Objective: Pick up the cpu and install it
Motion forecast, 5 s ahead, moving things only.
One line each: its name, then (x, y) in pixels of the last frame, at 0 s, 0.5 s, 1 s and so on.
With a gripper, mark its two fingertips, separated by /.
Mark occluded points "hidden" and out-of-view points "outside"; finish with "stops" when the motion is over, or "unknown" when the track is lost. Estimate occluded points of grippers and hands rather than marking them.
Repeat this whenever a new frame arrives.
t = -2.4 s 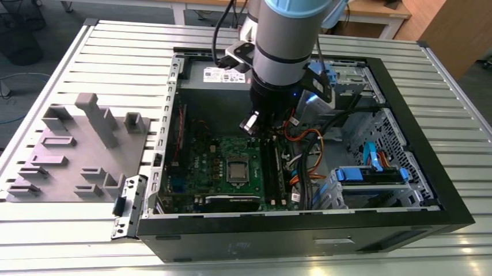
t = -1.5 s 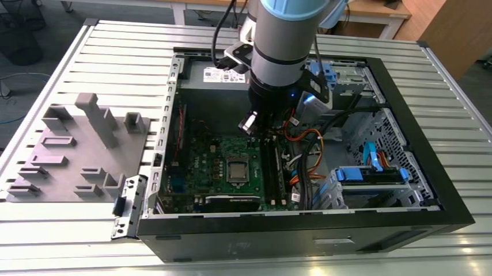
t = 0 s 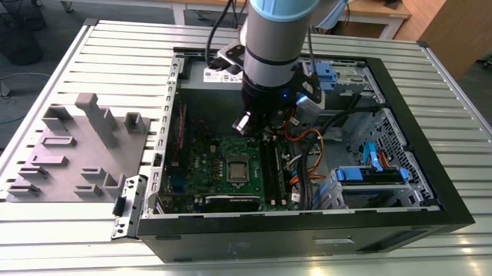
gripper: (258, 139)/(258, 139) (257, 141)/(257, 141) (256, 143)/(255, 144) (256, 147)/(255, 147) (256, 153)/(256, 153) (256, 157)/(256, 157) (256, 157)/(256, 157) (256, 159)/(256, 159) (256, 162)/(256, 162) stops

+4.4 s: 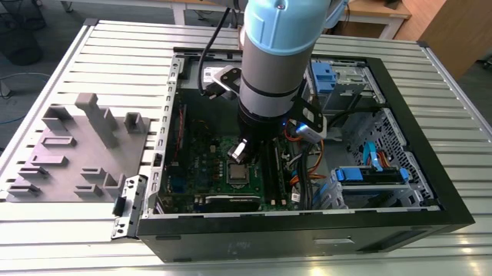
gripper: (256, 163)/(256, 163) (256, 163)/(256, 163) (255, 163)/(255, 164) (255, 164)/(254, 164) (255, 164)/(254, 164) (254, 164)/(254, 165) (254, 165)/(254, 165) (253, 166)/(253, 166) (253, 168)/(253, 168) (253, 170)/(253, 170) (253, 172)/(252, 173)

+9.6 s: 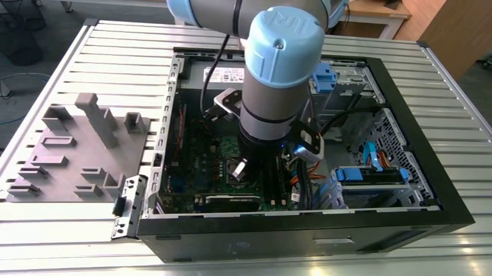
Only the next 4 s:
gripper: (257, 179)/(256, 179) (258, 180)/(258, 180) (258, 180)/(258, 180) (258, 179)/(258, 179) (259, 177)/(259, 177) (260, 172)/(260, 173) (261, 169)/(260, 170) (259, 169)/(259, 170) (252, 169)/(252, 170)

